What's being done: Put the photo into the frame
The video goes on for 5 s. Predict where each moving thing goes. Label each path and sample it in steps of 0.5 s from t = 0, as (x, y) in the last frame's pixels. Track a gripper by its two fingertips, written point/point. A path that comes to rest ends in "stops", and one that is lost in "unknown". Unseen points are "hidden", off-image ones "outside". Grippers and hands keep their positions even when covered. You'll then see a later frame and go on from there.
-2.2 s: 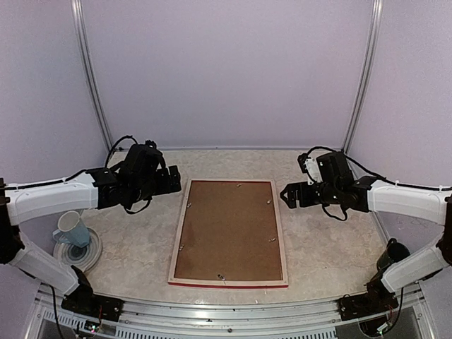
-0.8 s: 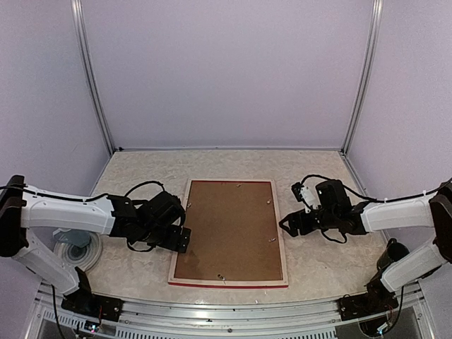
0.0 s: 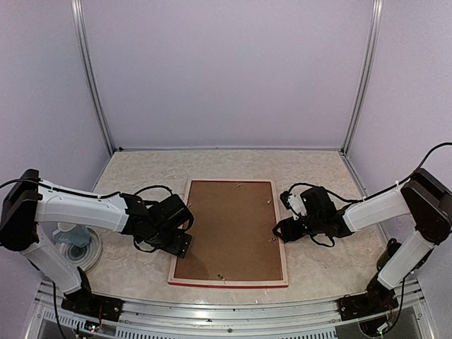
robot's left gripper: (163, 239)/(186, 248) (162, 238)/(181, 245) (164, 239)/(181, 246) (165, 238)/(182, 245) (167, 240)/(183, 247) (166, 243)/(180, 249) (169, 244)/(180, 248) (173, 244)/(178, 246) (162, 233)/(177, 237) (163, 214)/(183, 218) (168, 207)/(186, 210)

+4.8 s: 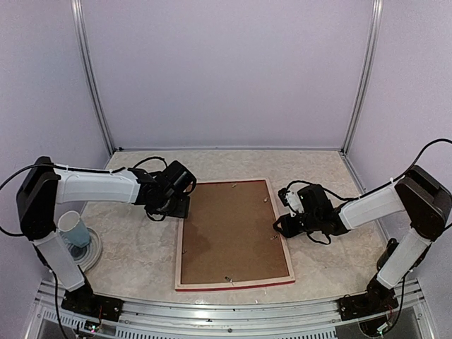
robot's left gripper: (166, 207)/(185, 210) (169, 210)/(186, 213) (173, 207)/(189, 209) (176, 207)/(187, 208) (178, 208)/(185, 208) (179, 208)/(184, 208) (179, 208)/(184, 208) (171, 207)/(189, 209) (173, 238)/(195, 244) (166, 250)/(184, 254) (168, 250)/(184, 254)

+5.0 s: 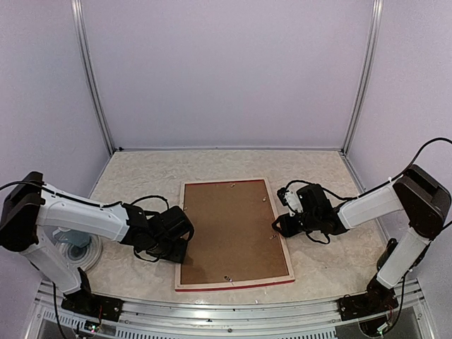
robot's left gripper: (168, 250)/(185, 254) (174, 249)/(185, 252) (175, 251)/(183, 253) (176, 249)/(181, 251) (177, 248)/(182, 249) (176, 248)/(183, 249) (170, 231)/(194, 233) (165, 217)/(191, 218) (168, 222)/(193, 224) (169, 226)/(190, 227) (174, 225)/(193, 227)
robot's right gripper: (273, 226)/(280, 223) (273, 226)/(280, 223) (273, 226)/(280, 223) (273, 226)/(280, 223) (274, 226)/(281, 223) (274, 226)/(281, 223) (273, 226)/(281, 223) (275, 226)/(290, 221) (272, 228)/(289, 224) (270, 224)/(289, 221) (264, 231)/(284, 227)

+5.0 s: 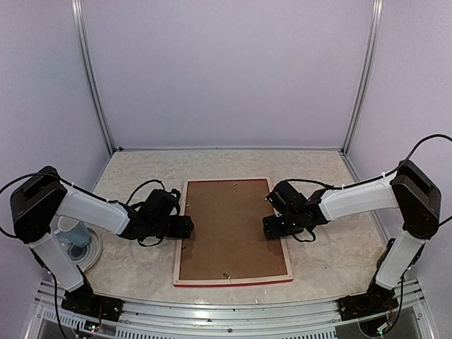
wooden picture frame with brown backing: (231, 233) (234, 232) (232, 237) (234, 232) (229, 223) (230, 222) (232, 222) (231, 226) (227, 234) (228, 234) (230, 228)
robot's left gripper: (174, 225)/(193, 227) (182, 225)/(190, 225) (184, 224)/(188, 224) (188, 220)/(192, 219) (178, 216)/(182, 215) (181, 215)/(185, 213) (185, 212)/(189, 210) (183, 215)/(186, 214) (179, 221)/(183, 220) (179, 221)/(183, 220) (182, 218)/(185, 217)
robot's right gripper: (264, 231)/(284, 227) (269, 233)/(288, 229) (267, 230)/(286, 227) (266, 226)/(285, 223) (271, 217)/(291, 215) (265, 213)/(285, 211) (268, 221)/(288, 219) (268, 216)/(288, 214) (268, 218)/(288, 215) (261, 217)/(280, 215) (260, 209)/(279, 207)

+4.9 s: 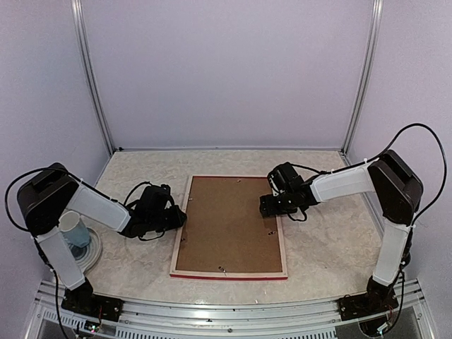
robot's right gripper: (260, 210)/(278, 207) (261, 209)/(279, 206) (262, 207)/(280, 204) (264, 206)/(282, 203) (268, 205)/(287, 204) (274, 219)/(294, 216) (275, 225)/(295, 222) (279, 227)/(298, 223) (279, 228)/(294, 223) (276, 228)/(289, 222) (277, 227)/(288, 222)

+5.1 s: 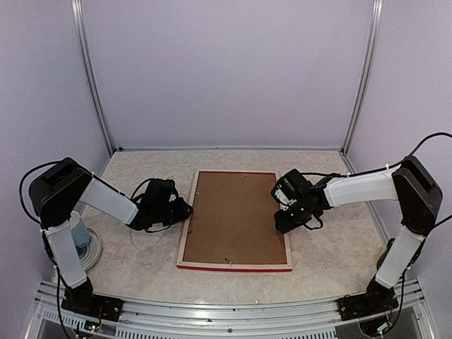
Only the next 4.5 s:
robot's right gripper: (277, 227)/(288, 223) (280, 226)/(287, 224) (280, 226)/(286, 223) (280, 224)/(286, 223) (275, 222)/(292, 218) (272, 196)/(295, 193) (270, 183)/(292, 182) (272, 183)/(291, 184) (273, 185)/(288, 185) (273, 187)/(288, 188)

